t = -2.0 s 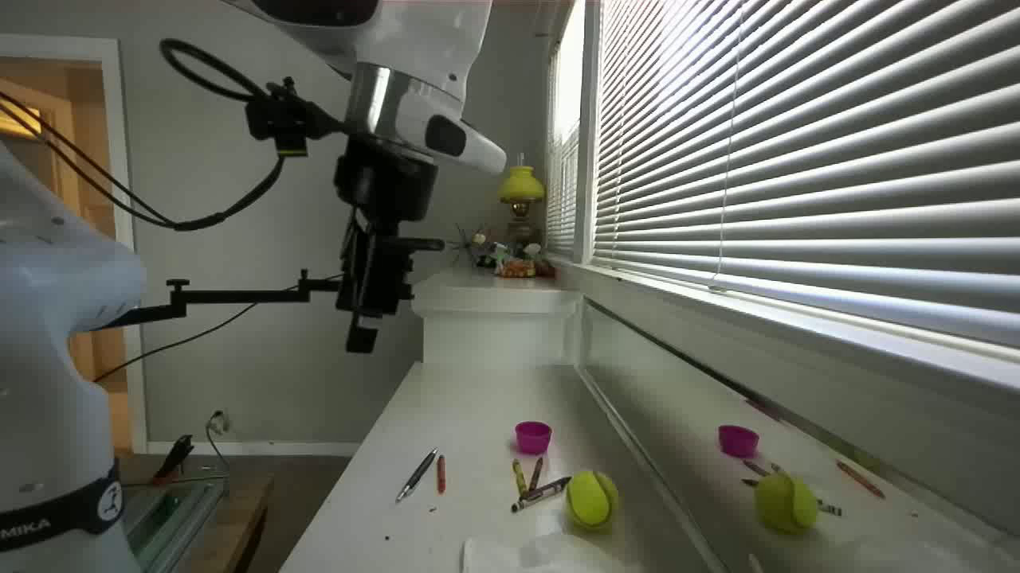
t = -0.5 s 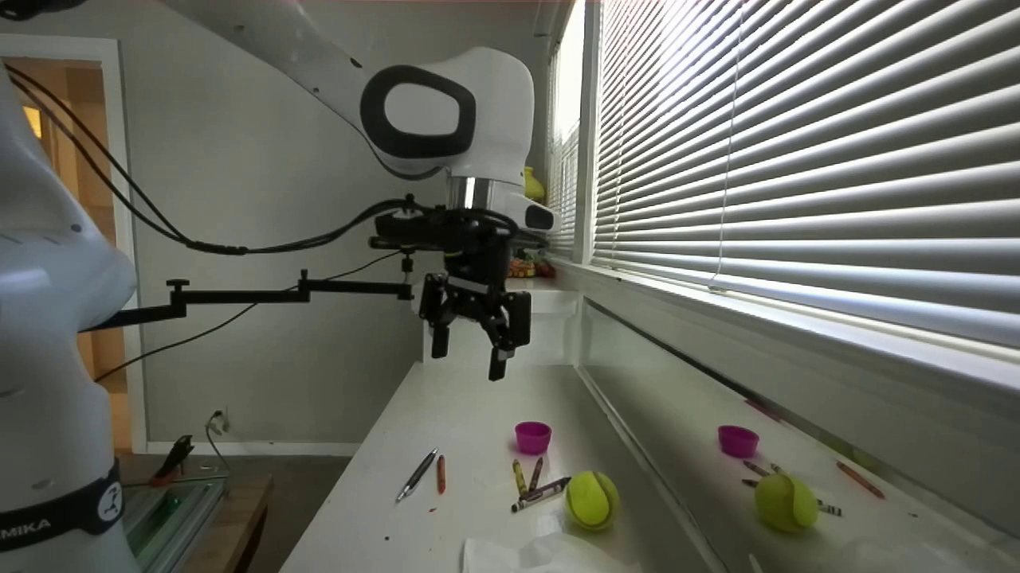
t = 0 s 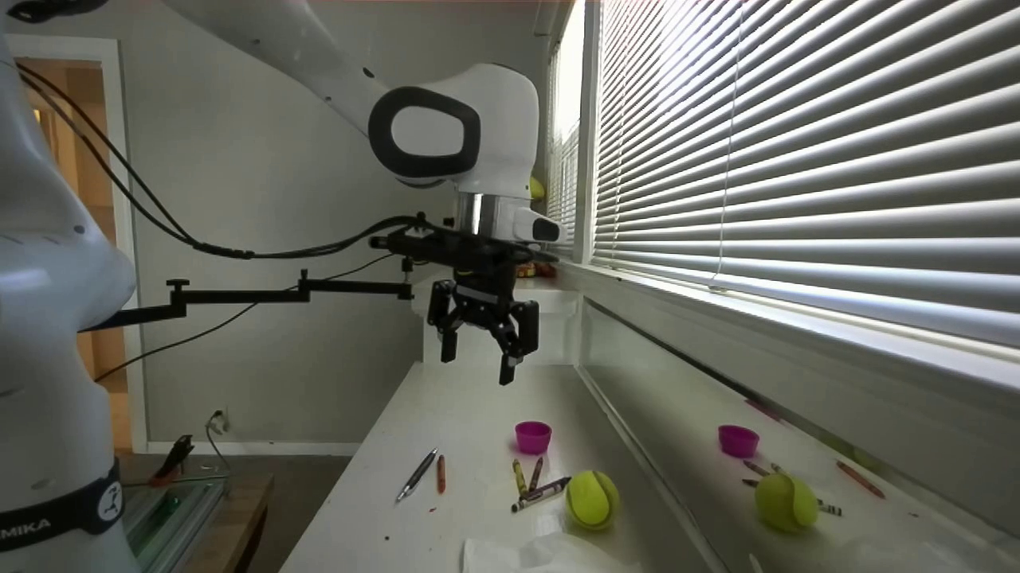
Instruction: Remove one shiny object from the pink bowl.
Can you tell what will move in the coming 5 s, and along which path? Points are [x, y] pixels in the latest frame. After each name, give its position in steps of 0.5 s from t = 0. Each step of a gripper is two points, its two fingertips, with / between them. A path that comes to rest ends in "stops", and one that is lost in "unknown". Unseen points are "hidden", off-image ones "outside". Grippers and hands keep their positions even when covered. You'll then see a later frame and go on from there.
gripper: [505, 383]/[451, 363] [513, 395]/[459, 373] [534, 403]/[479, 385] [550, 406]/[504, 393] [547, 410]/[519, 402] [537, 416]/[518, 410] [538, 425]/[521, 419] [542, 428]/[524, 422] [535, 434]/[523, 430] [538, 440]/[518, 434] [537, 442]/[519, 437]

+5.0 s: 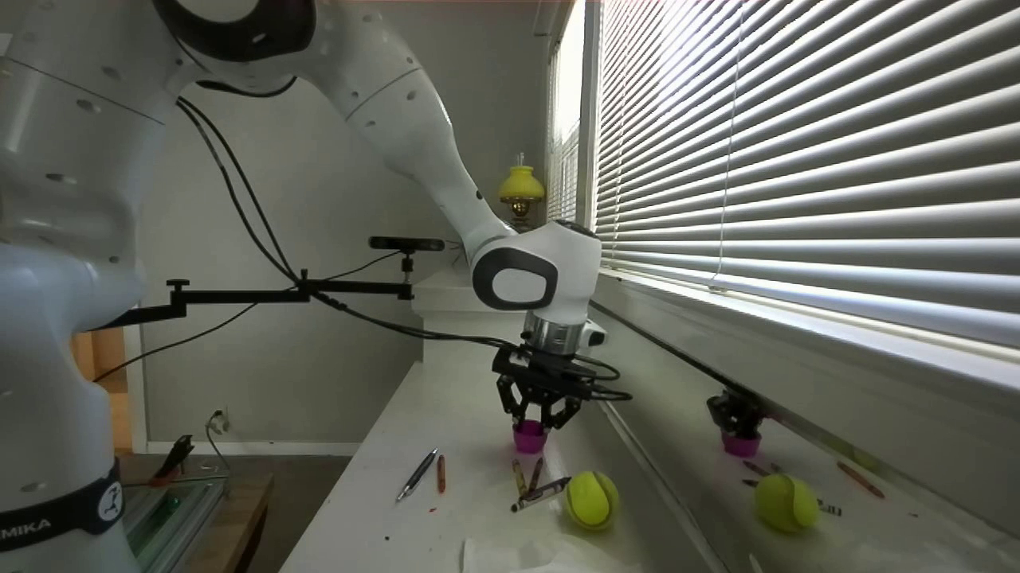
pink bowl: [531, 436] [527, 434] [523, 432] [518, 429] stops
small shiny silver object: hidden hidden hidden hidden hidden hidden [515, 407] [504, 404] [494, 415] [484, 433] [482, 448]
gripper: [537, 442]/[519, 437] [539, 443]/[520, 437] [530, 437]/[515, 433] [520, 432]/[514, 431] [518, 432]/[512, 430] [512, 422]/[507, 421] [518, 406]/[512, 405] [504, 401]/[498, 399] [504, 412]/[498, 409] [490, 431]/[484, 429] [485, 448]/[480, 445]

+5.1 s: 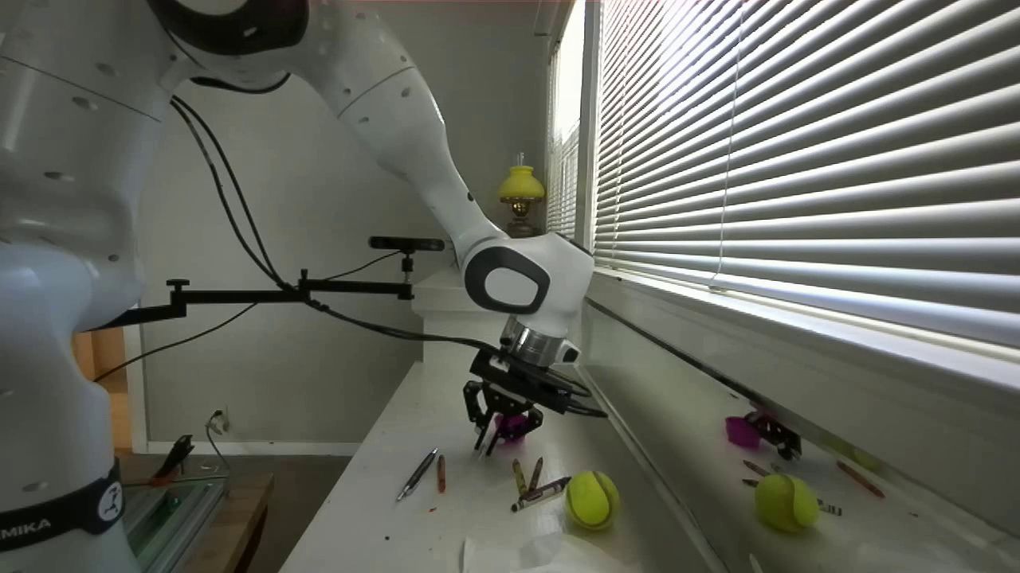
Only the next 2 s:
gripper: [488, 452]/[479, 448] [509, 450]/[474, 437] [525, 430]/[476, 411] [538, 391]/[494, 376] [544, 354]/[506, 348]

